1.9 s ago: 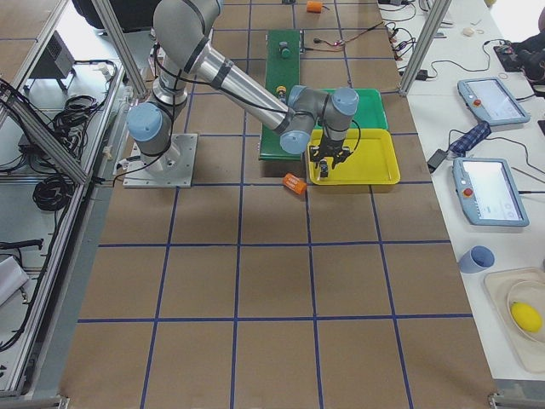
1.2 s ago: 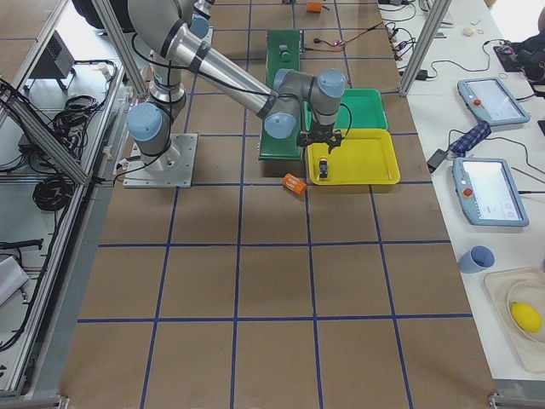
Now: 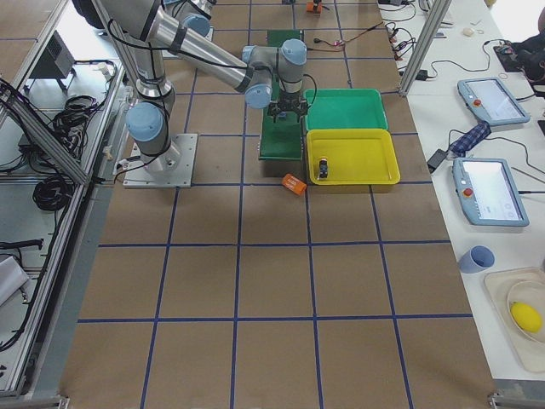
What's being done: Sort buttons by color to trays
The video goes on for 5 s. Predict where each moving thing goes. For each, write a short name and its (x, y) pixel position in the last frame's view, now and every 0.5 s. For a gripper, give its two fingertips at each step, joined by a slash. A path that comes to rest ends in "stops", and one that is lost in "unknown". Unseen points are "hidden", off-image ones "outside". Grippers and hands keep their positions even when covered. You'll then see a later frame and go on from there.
yellow push button: hidden (282, 113) (283, 115) (284, 118) (292, 124) (311, 134) (329, 144) (329, 149) stops
plain orange cylinder: (314, 7) (314, 6) (308, 7) (301, 10) (294, 17) (289, 29) (284, 41) (284, 43) (284, 44) hidden hidden
robot's left gripper: (317, 13)/(314, 16) (315, 16)/(312, 18) (311, 11)/(308, 12) (304, 11)/(299, 12) (292, 27)/(284, 25) (287, 38)/(277, 36) (287, 48)/(278, 46) (294, 41)/(276, 40) (295, 6)/(279, 7) outside outside/(283, 1)
robot's right gripper: (275, 123)/(297, 122) (274, 120)/(296, 121) (273, 119)/(294, 119) (278, 122)/(288, 122) (288, 123)/(296, 123) (315, 139)/(323, 140) (325, 146)/(334, 146) (326, 144)/(334, 145) (320, 141)/(336, 141) (305, 130)/(322, 132) (274, 124)/(295, 126)

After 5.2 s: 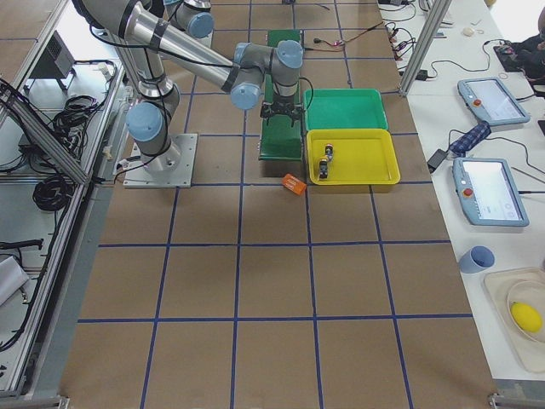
green push button: hidden hidden hidden hidden hidden hidden hidden hidden hidden (286, 14) (284, 25)
robot's left gripper: outside/(282, 2) (290, 0)/(283, 5) outside/(283, 3) (287, 1)/(284, 6) (287, 5)/(286, 10) (288, 8)/(287, 11) (290, 3)/(289, 6) outside/(292, 2) (292, 4)/(292, 6) (286, 18)/(289, 21) (279, 35)/(283, 38)

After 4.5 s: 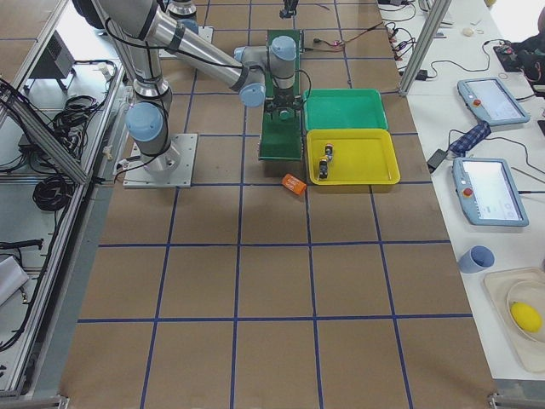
green push button: (284, 112) (284, 115) (285, 116) (290, 116) (297, 115) (307, 116) (316, 117) (322, 118) stops
green push button: (286, 14) (284, 25) (283, 32) hidden hidden hidden hidden hidden hidden hidden hidden
robot's left gripper: (286, 19)/(289, 22) (279, 36)/(283, 39) (278, 45)/(283, 49) (283, 48)/(289, 52) (283, 35)/(294, 42) (284, 2)/(288, 11) outside outside outside stops
robot's right gripper: (273, 119)/(294, 118) (273, 119)/(294, 118) (275, 120)/(293, 119) (279, 123)/(289, 123) (300, 118)/(310, 117) (315, 114)/(324, 113) (310, 114)/(329, 112) (301, 113)/(323, 111) (284, 124)/(306, 123) (272, 131)/(294, 131) (271, 132)/(293, 131)

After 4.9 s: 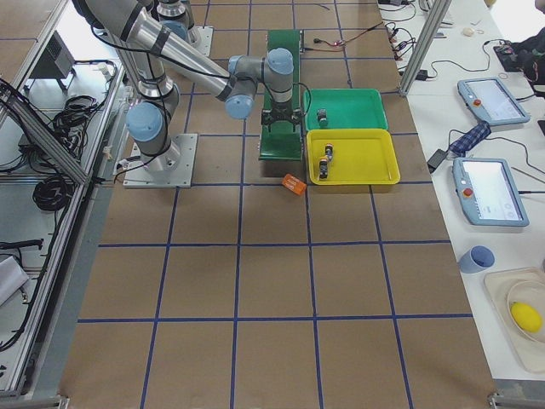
plain orange cylinder: hidden hidden hidden hidden hidden (282, 116) (282, 119) (282, 121) (282, 125) (281, 128) (281, 132)

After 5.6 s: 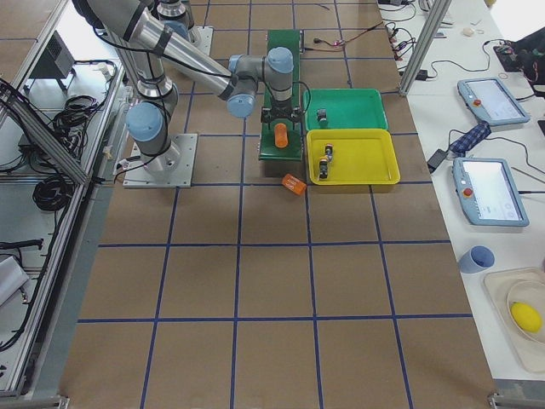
plain orange cylinder: (281, 135) (281, 139) (280, 142) (280, 146) (280, 153) (284, 162) (292, 172) stops

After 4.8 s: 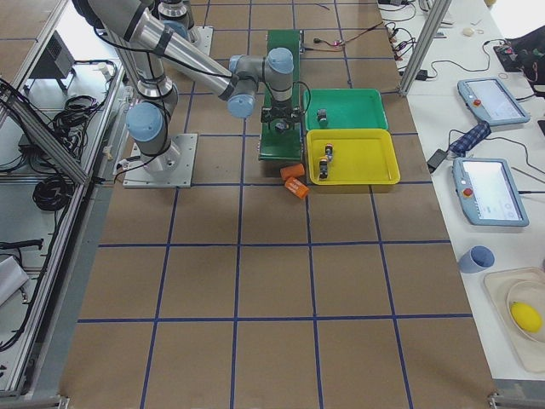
green push button: (282, 127) (284, 127) (286, 127) (291, 122) (300, 114) (308, 105) (313, 101) stops
robot's right gripper: (271, 129)/(293, 129) (271, 130)/(292, 130) (278, 131)/(289, 131) (294, 121)/(305, 120) (304, 102)/(315, 99) (307, 98)/(317, 94) (304, 99)/(322, 92) (300, 87)/(320, 81) (280, 65)/(303, 60) (274, 51)/(299, 51) (282, 46)/(298, 58)

